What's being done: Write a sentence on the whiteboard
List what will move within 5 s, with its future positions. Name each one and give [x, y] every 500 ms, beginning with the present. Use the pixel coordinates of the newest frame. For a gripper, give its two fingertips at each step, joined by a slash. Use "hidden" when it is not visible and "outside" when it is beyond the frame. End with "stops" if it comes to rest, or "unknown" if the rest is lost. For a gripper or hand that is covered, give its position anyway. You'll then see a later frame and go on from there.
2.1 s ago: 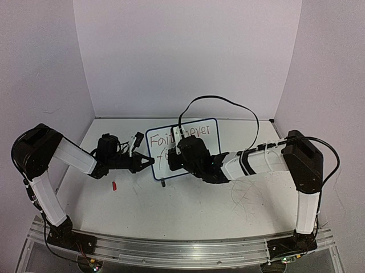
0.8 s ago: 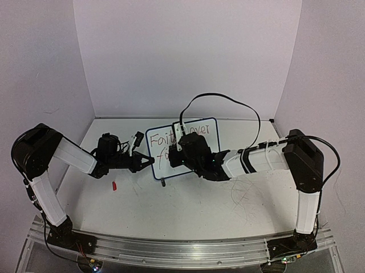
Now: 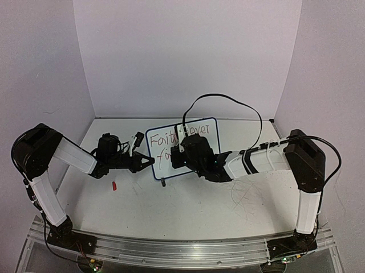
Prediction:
red whiteboard marker: [174, 146] [175, 148] [183, 138] [184, 136] [182, 140] [180, 142] [177, 141] stops
right gripper: [171, 149]/[173, 147] [172, 151]/[175, 148] [179, 140]/[182, 138] [181, 139]/[183, 137] [179, 142]/[181, 140] [176, 145]/[179, 143] [173, 144]/[176, 142] stops

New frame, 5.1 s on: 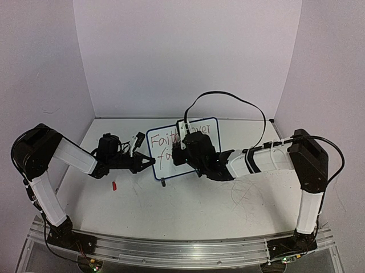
red whiteboard marker: [176, 143] [177, 148] [178, 145] [179, 140] [179, 138] [179, 140] [180, 143] [180, 146] [180, 146] [181, 148] [184, 144]
right gripper: [172, 146]/[175, 143] [173, 150]/[176, 148] [175, 148]/[177, 146] [176, 143]/[178, 141] [175, 141]/[178, 139] [176, 143]/[178, 141] [176, 146]/[179, 144] [177, 148]/[179, 146] [177, 149]/[180, 147] [178, 150]/[180, 148] [181, 147]/[183, 144]

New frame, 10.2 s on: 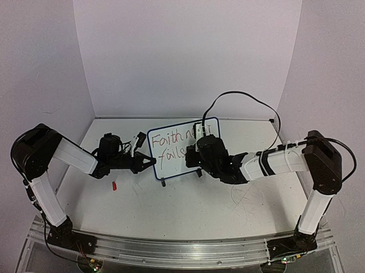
red whiteboard marker: [189, 146] [191, 144] [191, 145] [196, 143] [202, 140] [220, 140] [231, 142] [233, 141] [231, 137] [221, 126] [204, 126]
red marker cap: [114, 186] [114, 186] [114, 186] [114, 186] [114, 186] [114, 186] [114, 186] [114, 186] [116, 172] [139, 149] [165, 149]
left gripper: [156, 162]/[155, 160] [156, 162]/[155, 160] [156, 162]/[155, 160] [156, 162]/[155, 160] [156, 162]/[155, 160] [151, 155]/[151, 152] [121, 167]/[122, 163] [114, 184]/[119, 182] [116, 172]/[119, 169] [140, 149]/[141, 145] [166, 150]/[166, 146]
right gripper: [186, 148]/[189, 146] [189, 146]/[191, 144] [188, 148]/[190, 146] [192, 146]/[194, 144] [198, 142]/[201, 140] [215, 142]/[217, 140] [227, 144]/[229, 141] [228, 142]/[230, 140] [226, 138]/[229, 136] [213, 129]/[215, 126] [194, 130]/[195, 127]

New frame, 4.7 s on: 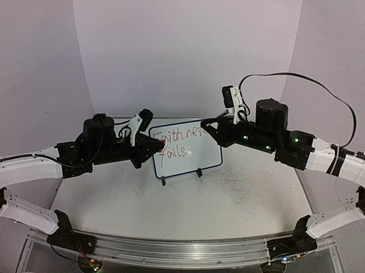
red whiteboard marker: [212, 122] [197, 130] [188, 135] [184, 136] [180, 139] [175, 143] [172, 151] [171, 157] [172, 151] [182, 162] [196, 182]
red marker cap: [162, 146] [167, 152] [169, 155] [169, 155] [168, 156] [164, 158] [161, 166] [162, 172] [164, 166] [172, 176] [183, 192]
left gripper: [163, 147]/[164, 143] [168, 152]/[168, 149] [171, 155]/[170, 152] [170, 155]/[170, 153] [170, 156]/[169, 153] [166, 157]/[165, 154] [164, 164]/[163, 162] [164, 171]/[164, 168] [166, 165]/[165, 162] [175, 175]/[174, 172] [186, 191]/[185, 188]
right gripper: [201, 125]/[202, 122] [187, 135]/[189, 132] [179, 140]/[181, 137] [176, 141]/[178, 139] [172, 145]/[174, 143] [167, 149]/[169, 146] [164, 157]/[166, 154] [163, 163]/[165, 161] [173, 148]/[175, 145] [223, 113]/[225, 109] [245, 109]/[248, 105]

